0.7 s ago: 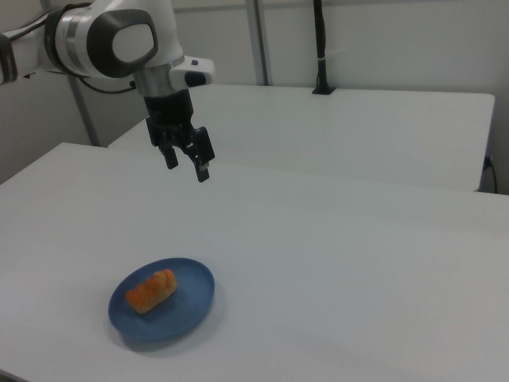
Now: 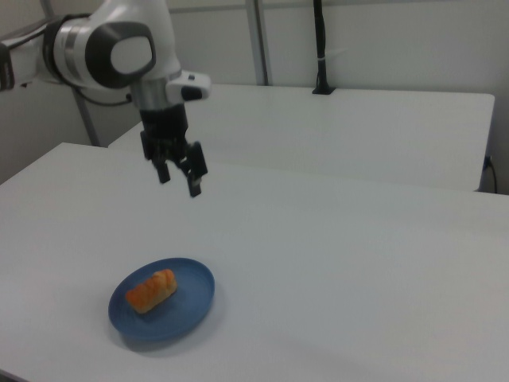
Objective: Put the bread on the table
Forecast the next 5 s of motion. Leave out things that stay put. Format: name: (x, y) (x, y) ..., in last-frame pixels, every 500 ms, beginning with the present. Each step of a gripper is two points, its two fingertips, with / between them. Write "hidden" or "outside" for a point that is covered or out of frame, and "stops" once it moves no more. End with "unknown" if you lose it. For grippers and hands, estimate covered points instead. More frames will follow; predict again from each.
golden bread roll: (151, 290) (151, 290) (151, 290) (151, 290) (153, 270) (151, 235) (131, 186) (106, 174) (88, 177) (89, 192) (90, 206)
black robot gripper: (165, 181)/(195, 195) (148, 233)/(178, 248) (137, 275)/(164, 289) (142, 288)/(158, 297) (146, 271)/(157, 279) (143, 236)/(153, 243) (123, 186)/(133, 193) (98, 174)/(108, 180) (80, 178)/(91, 183) (76, 191)/(93, 197) (73, 205)/(95, 212)

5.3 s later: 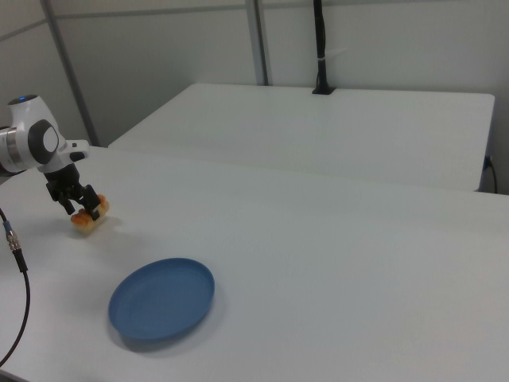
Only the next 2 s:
black robot gripper: (71, 213)/(95, 219) (76, 200)/(101, 206) (81, 187)/(107, 194) (102, 179)/(131, 187) (141, 177)/(175, 188)

